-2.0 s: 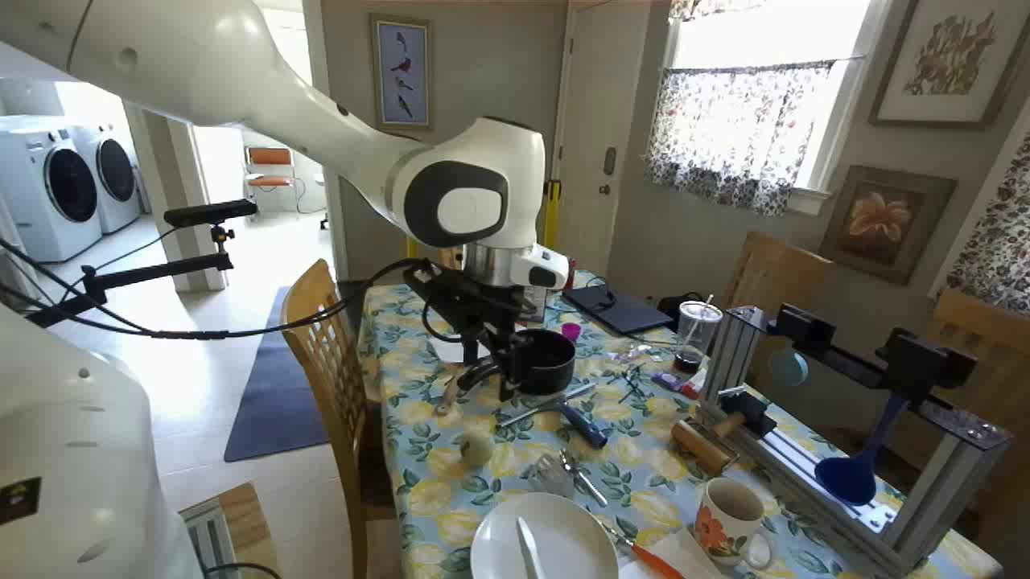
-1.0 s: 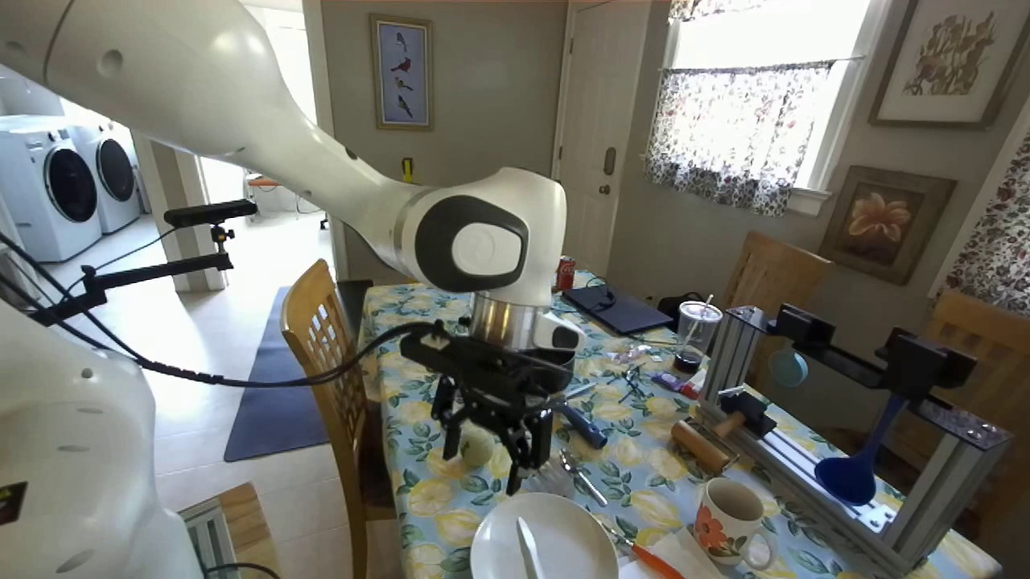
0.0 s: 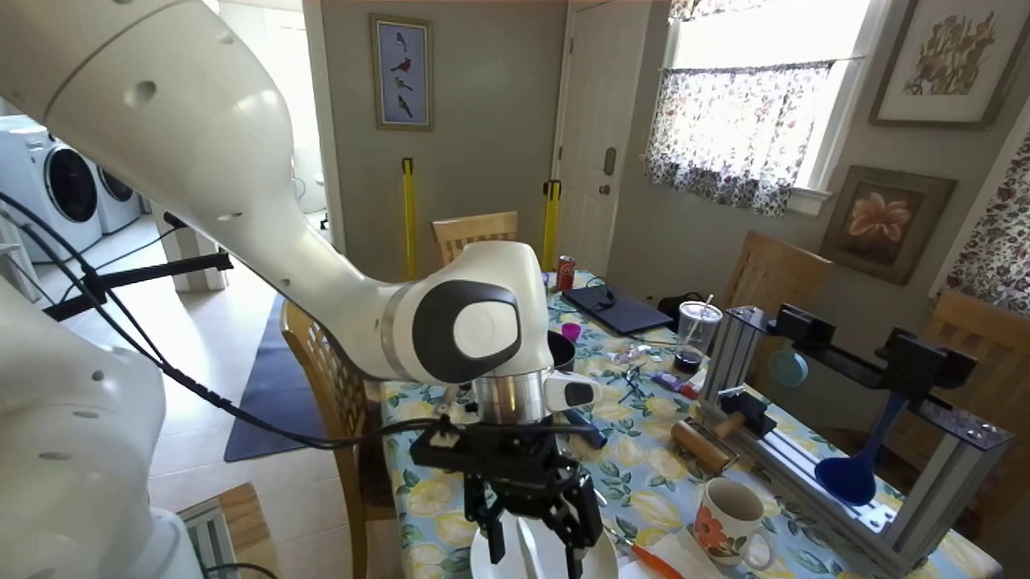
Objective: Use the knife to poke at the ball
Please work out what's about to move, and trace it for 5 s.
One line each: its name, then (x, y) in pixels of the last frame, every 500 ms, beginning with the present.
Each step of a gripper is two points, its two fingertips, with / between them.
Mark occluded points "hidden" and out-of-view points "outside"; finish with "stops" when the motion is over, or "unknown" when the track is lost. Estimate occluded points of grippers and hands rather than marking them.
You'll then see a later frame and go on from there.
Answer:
gripper: (574, 576)/(503, 558) outside outside outside outside outside (592, 573)/outside (590, 577)/outside outside outside outside

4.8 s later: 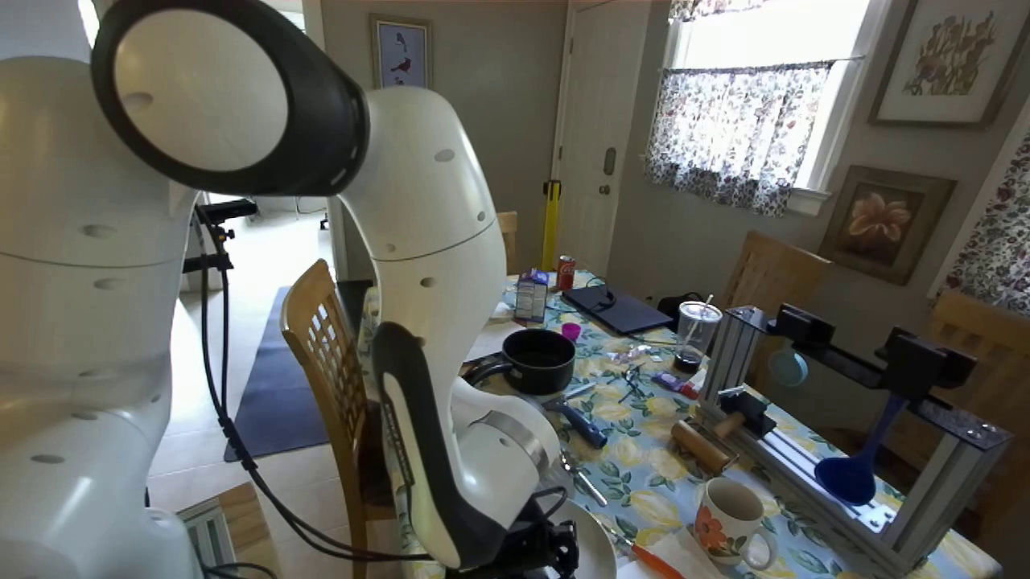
white plate: (544, 553) hidden hidden hidden hidden (503, 543) (499, 540) stops
gripper: outside outside outside outside outside (502, 573)/(498, 572) (496, 570)/(492, 569) (495, 553)/(491, 552) (487, 527)/(483, 526) (484, 507)/(480, 506) (482, 483)/(478, 483)

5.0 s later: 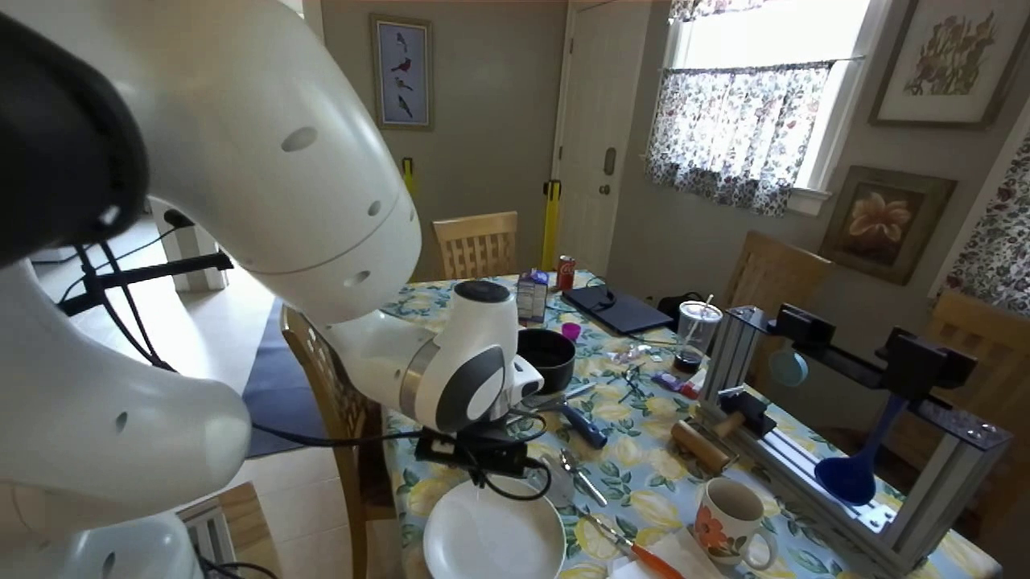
white plastic knife: (480, 478) (484, 460) (480, 464) (481, 471) (486, 474) (489, 471) (488, 462) (482, 451) (475, 461) stops
gripper: (482, 483)/(478, 483) (489, 465)/(484, 464) (481, 468)/(476, 467) (481, 478)/(477, 477) (488, 486)/(483, 485) (492, 476)/(488, 475) (491, 472)/(488, 472) (485, 457)/(481, 456) (475, 476)/(471, 476) stops

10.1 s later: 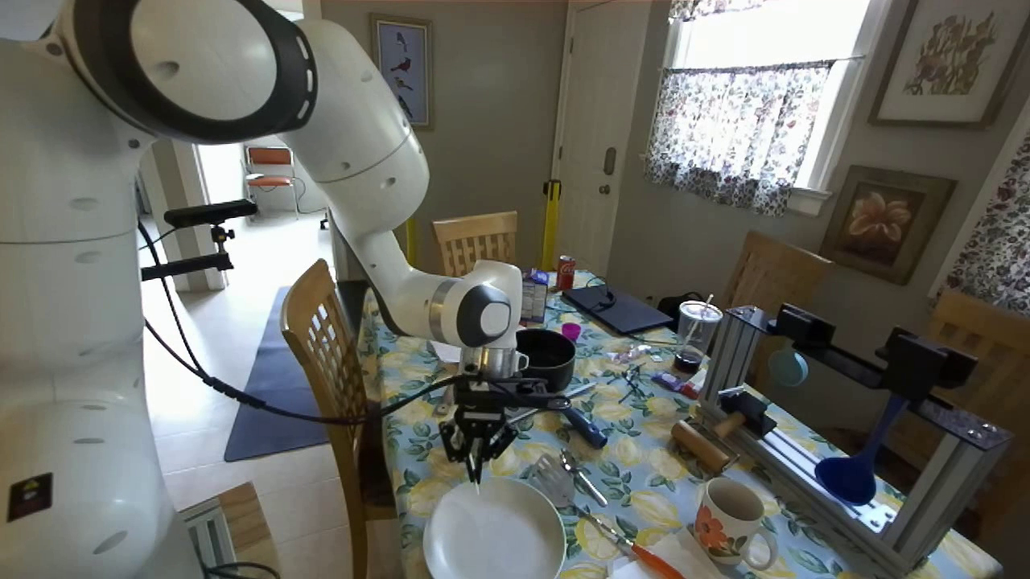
white plastic knife: (475, 473) (486, 470) (484, 474) (487, 466) (490, 458) (488, 449) (492, 442) (490, 448) (483, 456) stops
gripper: (477, 481)/(472, 481) (489, 479)/(484, 479) (488, 484)/(483, 484) (488, 482)/(484, 482) (495, 469)/(490, 469) (490, 458)/(486, 459) (496, 449)/(492, 449) (496, 453)/(492, 454) (486, 467)/(482, 467) (474, 473)/(470, 473) (484, 462)/(479, 462)

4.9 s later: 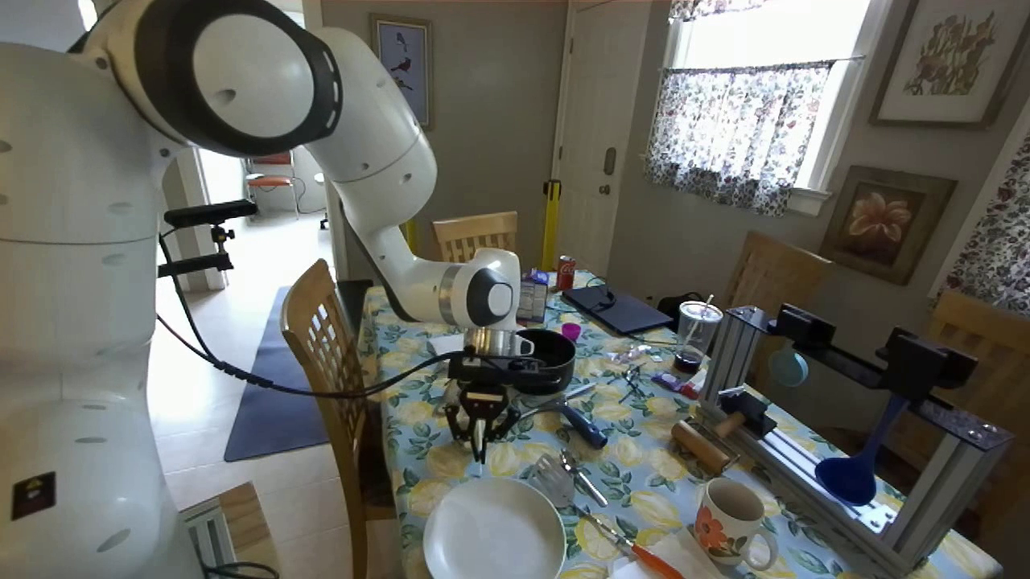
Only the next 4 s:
white plastic knife: (480, 452) (480, 496) hidden hidden (494, 555) (492, 549) (492, 544) stops
gripper: (483, 461)/(478, 461) (482, 503)/(477, 501) (488, 529)/(483, 526) (491, 543)/(487, 539) (496, 550)/(492, 547) (502, 550)/(497, 546) (517, 565)/(492, 542) (541, 500)/(495, 470) (545, 429)/(503, 409)

